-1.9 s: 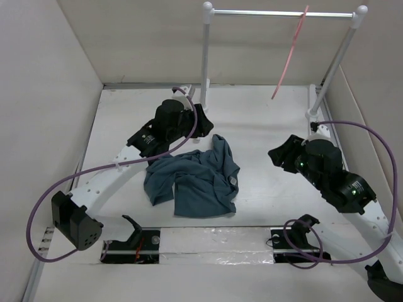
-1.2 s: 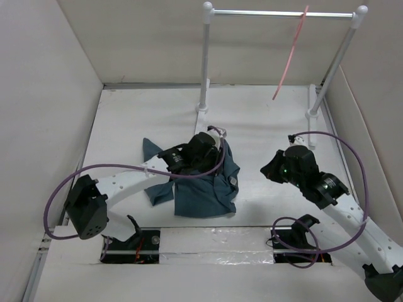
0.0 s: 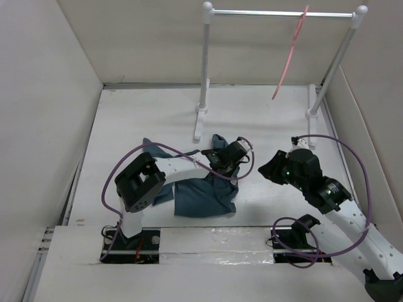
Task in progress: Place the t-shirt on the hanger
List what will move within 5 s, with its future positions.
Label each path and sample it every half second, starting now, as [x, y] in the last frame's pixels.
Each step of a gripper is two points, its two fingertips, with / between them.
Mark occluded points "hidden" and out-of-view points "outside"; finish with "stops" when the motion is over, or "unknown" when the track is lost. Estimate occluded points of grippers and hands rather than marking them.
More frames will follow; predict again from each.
dark teal t-shirt: [194, 177] [194, 177] [196, 176] [196, 168] stops
pink plastic hanger: [291, 53] [292, 53] [292, 53] [292, 53] [292, 53] [292, 53] [292, 53] [294, 56] [296, 57] [303, 58] [289, 94]
robot's left gripper: [227, 170]/[230, 172] [226, 162]/[227, 163] [223, 147]/[225, 148] [212, 133]/[214, 134] [222, 131]/[223, 131] [228, 136]/[229, 136] [229, 139]/[231, 139] [229, 140]/[230, 141] [229, 141]/[231, 141] [229, 134]/[231, 135] [230, 128]/[232, 129]
robot's right gripper: [259, 168]/[263, 170] [250, 166]/[250, 166] [228, 159]/[238, 160] [224, 125]/[224, 125] [232, 128]/[243, 130] [276, 85]/[277, 85] [276, 64]/[294, 69] [291, 63]/[298, 65] [297, 65]/[297, 65] [306, 63]/[307, 63] [293, 101]/[294, 101]

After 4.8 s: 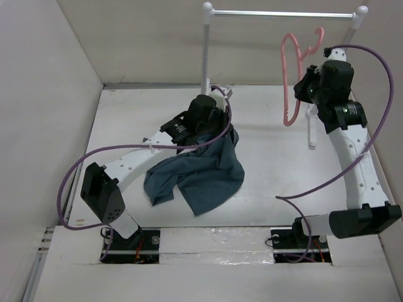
dark teal t-shirt: [196, 167] [197, 168] [198, 168] [197, 168] [197, 164] [195, 156] [181, 126] [181, 119] [188, 104] [195, 82] [204, 72]
pink plastic hanger: [296, 75] [276, 130] [263, 161] [257, 162] [251, 151] [235, 133] [200, 106] [191, 101] [199, 84] [209, 59] [221, 52]
robot's left gripper: [231, 127]/[232, 127] [222, 124]/[223, 124] [221, 117]/[222, 118] [222, 120]/[224, 120] [224, 115]/[226, 115] [226, 108]/[228, 108] [211, 105]/[213, 105] [207, 77]/[209, 77] [216, 93]/[218, 94] [215, 91]/[217, 91] [210, 97]/[212, 98]
robot's right gripper: [298, 86]/[298, 86] [278, 147]/[278, 147] [278, 176]/[278, 176] [266, 172]/[267, 172] [263, 158]/[263, 158] [247, 146]/[248, 146] [203, 118]/[204, 118] [222, 112]/[222, 112] [237, 97]/[237, 97] [223, 82]/[224, 82] [252, 65]/[252, 65]

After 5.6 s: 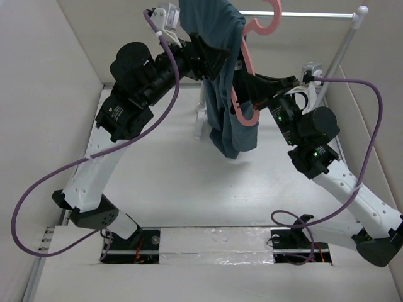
dark teal t-shirt: [224, 71] [217, 75] [211, 73] [203, 75] [218, 76] [215, 77] [214, 78] [209, 85] [204, 90] [206, 91] [206, 87]
pink plastic hanger: [230, 49] [228, 52] [218, 49] [212, 47] [228, 50] [225, 56] [221, 61] [211, 71] [205, 79] [206, 81] [207, 74]
robot's left gripper: [207, 45]/[229, 50] [210, 41]/[232, 47] [220, 57]/[222, 57] [206, 66]/[208, 67] [203, 55]/[220, 56] [209, 30]/[227, 24] [221, 34]/[229, 27] [217, 47]/[220, 44] [209, 57]/[212, 54] [213, 58]/[215, 55] [213, 56]/[214, 53]
robot's right gripper: [246, 71]/[246, 71] [246, 76]/[246, 76] [248, 74]/[249, 74] [232, 63]/[232, 63] [248, 70]/[248, 70] [240, 80]/[240, 80] [231, 81]/[231, 81] [218, 96]/[223, 93] [242, 112]/[242, 112] [216, 136]/[224, 130] [216, 136]/[216, 136]

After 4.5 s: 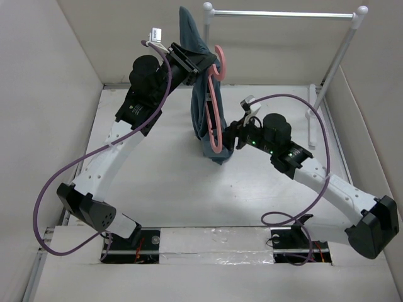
dark teal t-shirt: [206, 91] [206, 87] [209, 90] [211, 103] [210, 124] [210, 138] [211, 137] [212, 137] [213, 137] [212, 140] [213, 147]
pink plastic hanger: [207, 81] [208, 74] [209, 70] [209, 78] [209, 98] [209, 112] [209, 113] [210, 114] [210, 113] [210, 115] [210, 122]
robot's left gripper: [213, 59]/[215, 55] [213, 54]/[214, 51] [218, 45]/[220, 42] [215, 40]/[217, 38] [215, 80]/[216, 78] [216, 100]/[216, 98] [219, 97]/[218, 94] [221, 97]/[221, 94] [221, 99]/[221, 96] [221, 102]/[222, 99] [219, 111]/[219, 108]
robot's right gripper: [215, 136]/[223, 130] [216, 138]/[216, 138] [225, 152]/[225, 152] [227, 142]/[227, 142] [211, 144]/[211, 144] [216, 145]/[230, 141] [209, 143]/[218, 141] [211, 141]/[212, 141] [217, 130]/[217, 130] [215, 123]/[215, 123] [214, 122]/[216, 123]

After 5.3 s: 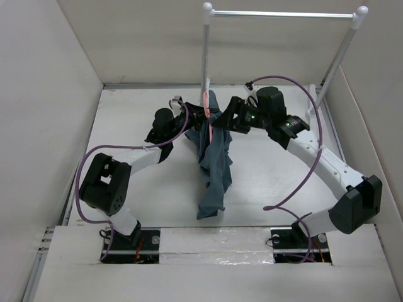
dark teal t-shirt: [213, 152] [213, 153] [213, 154] [214, 155] [216, 156] [225, 152] [233, 146] [233, 144] [231, 142] [237, 118] [250, 119]
pink plastic hanger: [210, 126] [210, 126] [210, 126] [213, 126] [215, 127] [225, 126] [235, 122] [237, 121] [237, 120] [249, 85] [262, 76]
robot's left gripper: [219, 113]/[218, 110] [219, 114]/[219, 110] [219, 112]/[218, 108] [218, 112]/[217, 108] [218, 112]/[217, 105] [201, 95]/[204, 81] [188, 81]/[195, 68] [184, 84]/[191, 71] [187, 74]/[187, 72] [157, 53]/[158, 51] [159, 27]/[160, 26]
robot's right gripper: [213, 124]/[223, 127] [221, 126]/[237, 126] [208, 153]/[224, 149] [211, 150]/[217, 148] [224, 146]/[226, 146] [251, 137]/[252, 137] [252, 141]/[253, 140] [252, 141]/[253, 140] [253, 139]/[254, 139] [264, 116]/[265, 115] [291, 93]/[292, 92]

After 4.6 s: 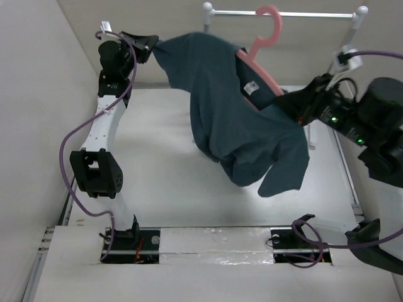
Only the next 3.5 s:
dark teal t-shirt: [238, 112] [253, 121] [276, 130] [286, 119] [295, 111] [296, 108] [300, 103] [303, 100]
pink plastic hanger: [252, 77] [264, 75] [310, 67] [322, 57] [332, 52] [332, 53] [333, 53] [335, 54]
robot's left gripper: [155, 37]/[156, 35] [166, 42]/[167, 40] [180, 92]/[193, 89] [173, 112]/[188, 112] [175, 116]/[191, 118] [176, 116]/[192, 117] [180, 117]/[197, 118] [179, 108]/[198, 107]
robot's right gripper: [275, 97]/[276, 97] [287, 91]/[289, 91] [314, 79]/[315, 79] [327, 65]/[328, 66] [336, 59]/[337, 60] [330, 66]/[331, 67] [329, 63]/[349, 76] [293, 105]/[308, 110]

